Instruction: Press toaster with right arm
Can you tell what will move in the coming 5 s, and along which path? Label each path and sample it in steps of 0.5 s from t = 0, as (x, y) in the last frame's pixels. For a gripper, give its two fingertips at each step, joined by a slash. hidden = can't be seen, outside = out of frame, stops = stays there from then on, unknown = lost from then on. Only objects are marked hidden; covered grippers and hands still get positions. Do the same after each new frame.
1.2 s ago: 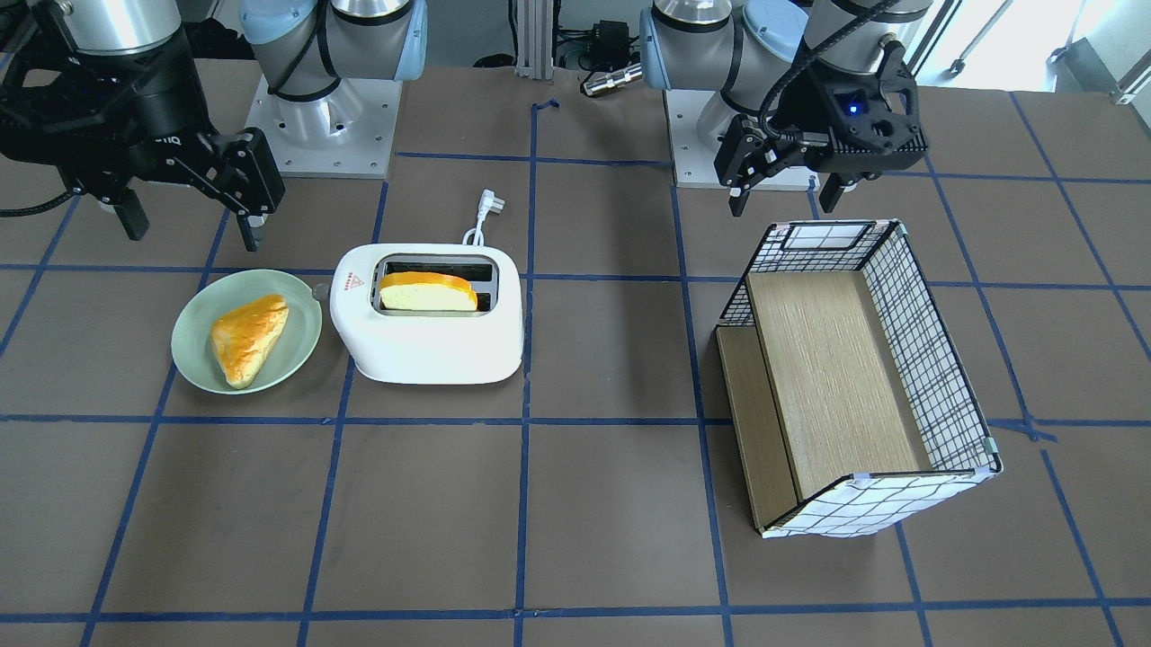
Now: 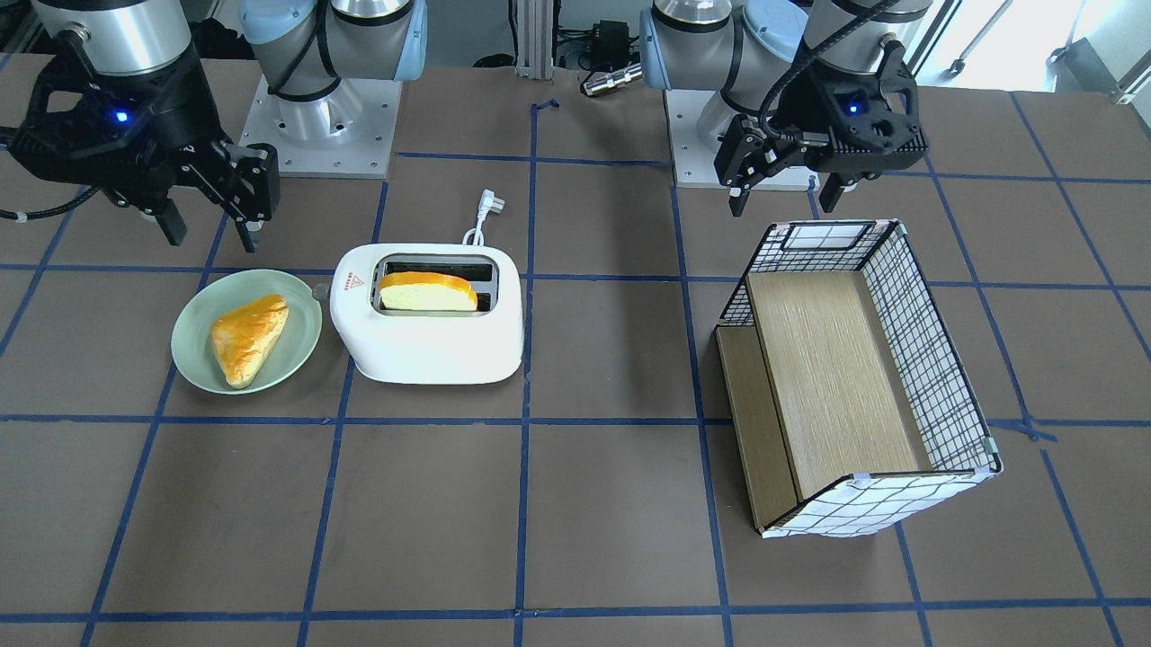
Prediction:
robot's right gripper: (260, 248)/(175, 238) (256, 241)/(256, 241) (286, 253)/(286, 253) (293, 282)/(292, 282) (310, 291)/(310, 291) (315, 293)/(315, 293) (315, 291)/(315, 291) (319, 293)/(319, 293) (323, 299)/(323, 299) stops

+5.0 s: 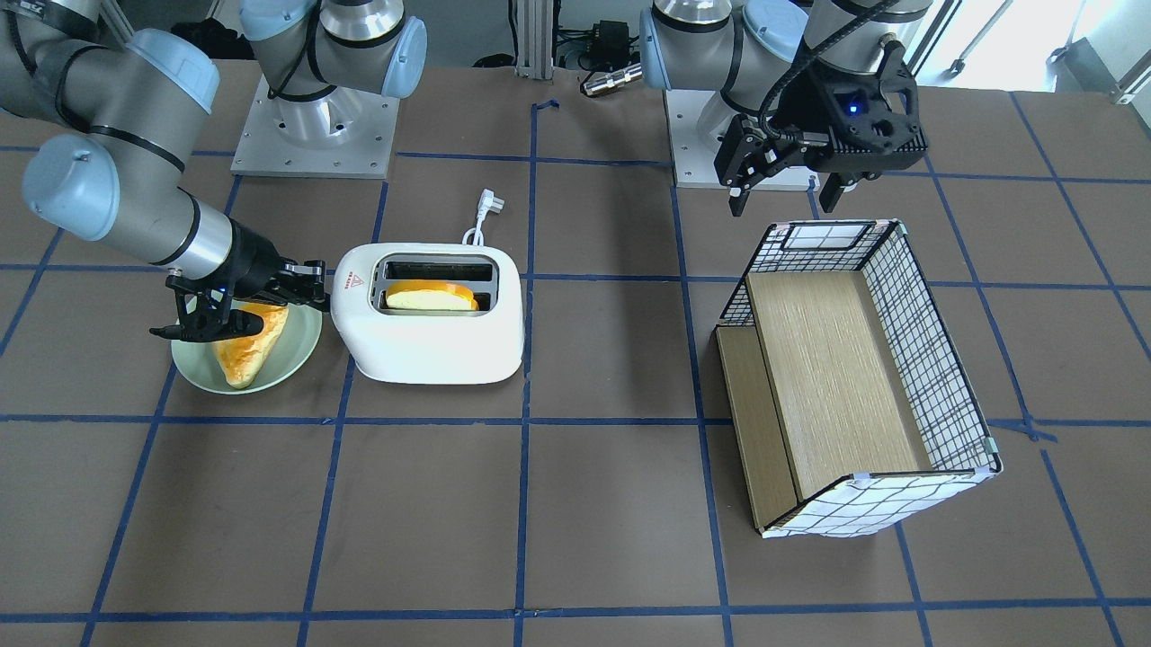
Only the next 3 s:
robot's right gripper: (328, 304)/(328, 304) (330, 305)/(330, 305) (312, 305)/(312, 305) (252, 270)/(251, 270) (197, 223)/(191, 222) (278, 233)/(198, 223) (301, 233)/(199, 223)

